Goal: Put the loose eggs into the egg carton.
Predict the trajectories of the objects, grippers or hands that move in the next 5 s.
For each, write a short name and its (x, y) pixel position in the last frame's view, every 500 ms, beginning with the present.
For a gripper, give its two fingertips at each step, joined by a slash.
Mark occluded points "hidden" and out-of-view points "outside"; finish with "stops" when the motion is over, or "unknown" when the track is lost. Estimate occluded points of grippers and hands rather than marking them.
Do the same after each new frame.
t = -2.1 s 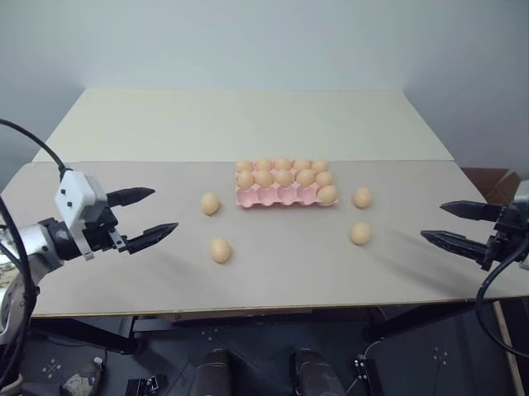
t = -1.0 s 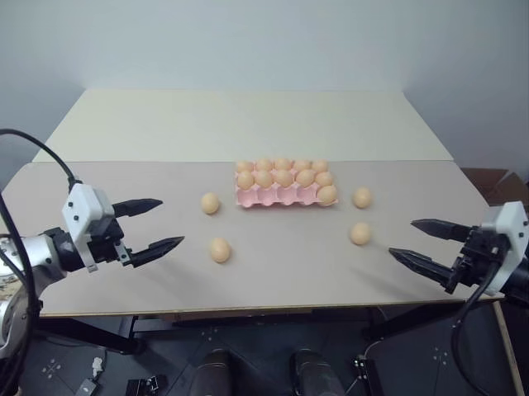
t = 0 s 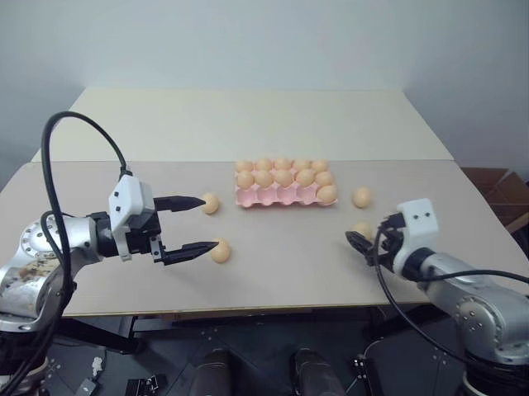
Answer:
light brown egg: (360, 233) (360, 233) (362, 232) (326, 201) (309, 191) (303, 194) stops
light brown egg: (362, 197) (362, 197) (362, 197) hidden (360, 196) (358, 196) (358, 196) (358, 196) (357, 195) (356, 190) (330, 186)
left gripper: (206, 202)/(219, 243) (207, 200)/(220, 240) (204, 200)/(217, 239) (200, 206)/(213, 244) (201, 207)/(214, 246) (206, 207)/(219, 246) (224, 205)/(238, 244) (247, 206)/(256, 246) (250, 204)/(259, 244) (235, 202)/(246, 239) (207, 205)/(221, 240)
right gripper: (345, 233)/(379, 223) (343, 234)/(376, 225) (350, 232)/(373, 226) (311, 200)/(335, 195) (296, 191)/(319, 185) (296, 190)/(324, 184) (335, 186)/(372, 181) (345, 183)/(381, 181) (344, 188)/(374, 185) (341, 185)/(368, 182) (316, 181)/(340, 179)

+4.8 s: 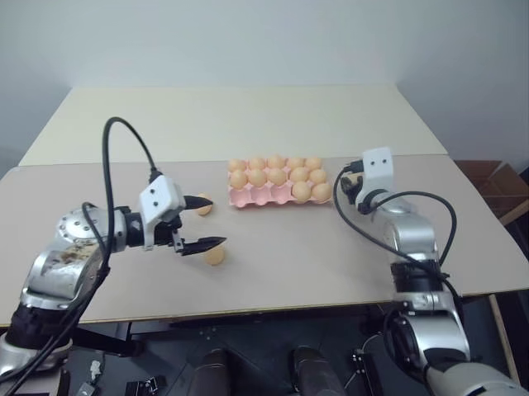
light brown egg: (302, 191) hidden hidden (303, 191) (301, 191) (308, 192) (310, 192) stops
light brown egg: (357, 184) (290, 189) (284, 192) (282, 194) (281, 194) (288, 194) (289, 194) stops
light brown egg: (214, 252) (216, 252) (215, 252) (215, 252) (214, 252) (220, 250) (220, 249) (228, 231) (245, 204) (271, 190) (276, 189)
left gripper: (214, 203)/(227, 238) (197, 208)/(212, 243) (196, 209)/(212, 244) (190, 209)/(208, 243) (181, 232)/(203, 262) (199, 239)/(223, 264) (217, 237)/(241, 259) (226, 219)/(247, 238) (241, 193)/(261, 210) (266, 183)/(284, 197) (263, 172)/(286, 192)
right gripper: (343, 178)/(367, 177) (275, 186)/(299, 181) (265, 188)/(295, 181) (267, 177)/(300, 164) (307, 232)/(322, 193) (320, 251)/(328, 205) (320, 254)/(327, 207) (321, 254)/(328, 207) (321, 242)/(333, 198) (317, 228)/(336, 191) (316, 226)/(337, 189)

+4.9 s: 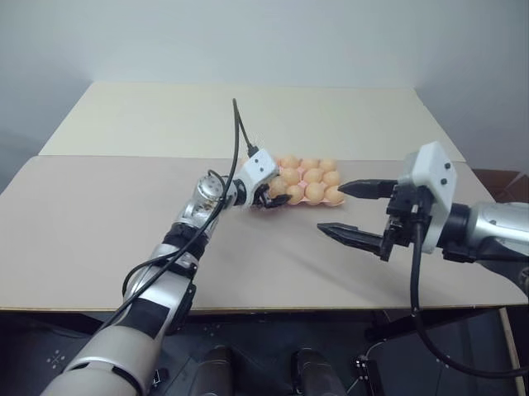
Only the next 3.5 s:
light brown egg: hidden (214, 201) (215, 201) (218, 202) (240, 192) (253, 189) (250, 193) (249, 193)
left gripper: (269, 177)/(292, 196) (238, 148)/(262, 172) (205, 186)/(235, 196) (210, 196)/(230, 207) (233, 187)/(251, 198) (244, 181)/(264, 195) (228, 177)/(254, 193) (197, 173)/(231, 191)
right gripper: (317, 225)/(337, 189) (316, 228)/(336, 191) (308, 234)/(324, 193) (304, 233)/(321, 192) (308, 231)/(325, 190) (310, 230)/(327, 189) (312, 230)/(329, 190) (312, 230)/(333, 194)

